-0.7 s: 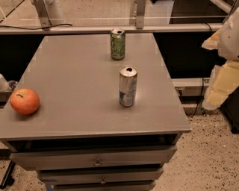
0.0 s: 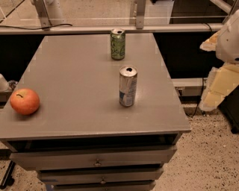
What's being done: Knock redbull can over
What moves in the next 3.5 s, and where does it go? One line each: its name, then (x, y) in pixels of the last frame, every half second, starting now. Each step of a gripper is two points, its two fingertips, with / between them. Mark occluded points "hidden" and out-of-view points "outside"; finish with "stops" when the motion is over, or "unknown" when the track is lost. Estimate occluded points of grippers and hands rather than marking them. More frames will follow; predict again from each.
silver and blue Red Bull can: (128, 86) (128, 86) (128, 86) (128, 86) (127, 85) (115, 83) (103, 81) (104, 82)
robot gripper: (201, 47)/(202, 109) (181, 60)/(180, 116) (163, 69)/(157, 119) (145, 73)/(136, 116) (127, 72)/(116, 106) (121, 69)/(105, 99) (116, 67)/(94, 93) (127, 57)/(108, 87)

